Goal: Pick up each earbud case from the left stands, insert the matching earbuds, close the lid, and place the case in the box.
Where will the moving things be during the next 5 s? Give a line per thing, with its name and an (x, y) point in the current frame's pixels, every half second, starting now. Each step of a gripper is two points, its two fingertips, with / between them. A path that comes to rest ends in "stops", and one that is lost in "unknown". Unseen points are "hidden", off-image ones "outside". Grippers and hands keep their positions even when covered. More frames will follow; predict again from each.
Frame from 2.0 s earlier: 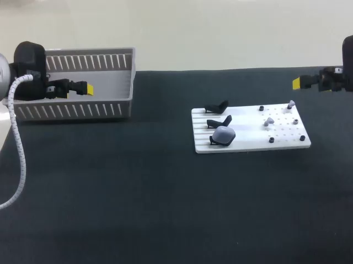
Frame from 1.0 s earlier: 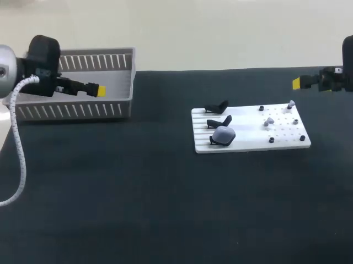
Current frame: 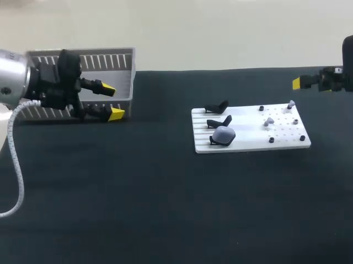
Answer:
robot's left gripper: (113, 94)/(122, 115) (128, 103)/(134, 125) (165, 109)/(166, 134) (180, 118)/(180, 141) (192, 124)/(191, 147) (197, 129)/(197, 145) (203, 132)/(203, 143) (206, 131)/(206, 142) (210, 132)/(209, 143) (212, 132)/(212, 143) (214, 133)/(214, 143)

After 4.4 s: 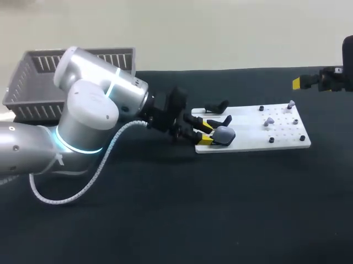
lavender earbud case: (223, 135) (223, 135) (223, 135) (223, 135) (223, 135) (222, 133) (217, 123) (212, 113) stops
robot's left gripper: (211, 132)/(211, 143) (214, 133)/(214, 143) (216, 133)/(216, 143) (218, 134)/(218, 143) (219, 131)/(219, 146) (221, 134)/(221, 144) (220, 130)/(220, 137) (210, 114)/(210, 121) (206, 111)/(205, 119) (208, 113)/(207, 121) (208, 113)/(208, 121)

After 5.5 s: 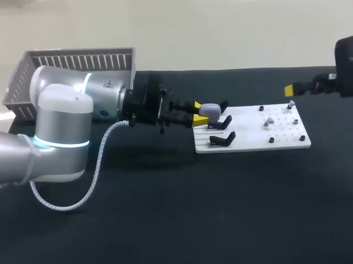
robot's right gripper: (287, 93)/(311, 92) (262, 113)/(286, 106) (236, 116)/(264, 107) (224, 118)/(254, 108) (219, 118)/(250, 107) (216, 118)/(247, 107) (216, 115)/(248, 105) (221, 105)/(253, 95) (255, 98)/(291, 87) (286, 99)/(319, 87) (283, 106)/(312, 92)

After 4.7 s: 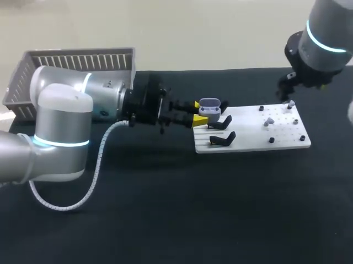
lavender earbud: (291, 104) (291, 104) (291, 104) (291, 104) (291, 104) (291, 104) (291, 104) hidden hidden hidden (258, 102)
robot's right gripper: (285, 101)/(317, 88) (284, 107)/(312, 95) (286, 107)/(304, 99) (288, 106)/(302, 102) (289, 106)/(299, 102) (290, 106)/(297, 104) (291, 107)/(296, 105) (290, 103)/(296, 101) (285, 105)/(291, 104) (260, 109)/(268, 108) (259, 109)/(266, 107)

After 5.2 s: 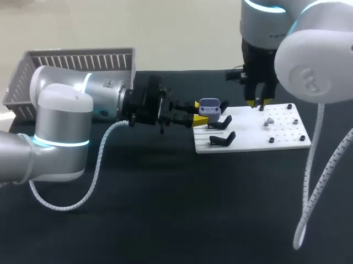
lavender earbud: (258, 102) (243, 102) (236, 100) (233, 100) (226, 100) (221, 98) (218, 96) (218, 97) (216, 100) (213, 103) (213, 104)
robot's right gripper: (256, 106)/(263, 105) (240, 104)/(248, 105) (231, 101)/(239, 102) (230, 100)/(238, 101) (226, 101)/(233, 104) (216, 100)/(223, 102) (217, 99)/(223, 102) (218, 98)/(224, 100) (216, 101)/(222, 103) (212, 102)/(218, 105) (213, 104)/(218, 106)

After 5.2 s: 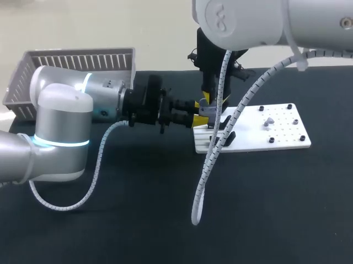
robot's right gripper: (213, 104)/(219, 106) (213, 106)/(219, 108) (209, 103)/(231, 112) (238, 108)/(272, 126) (261, 107)/(294, 128) (264, 103)/(294, 121) (262, 101)/(293, 118) (264, 97)/(297, 112) (262, 106)/(297, 115) (260, 110)/(294, 118) (258, 109)/(292, 117)

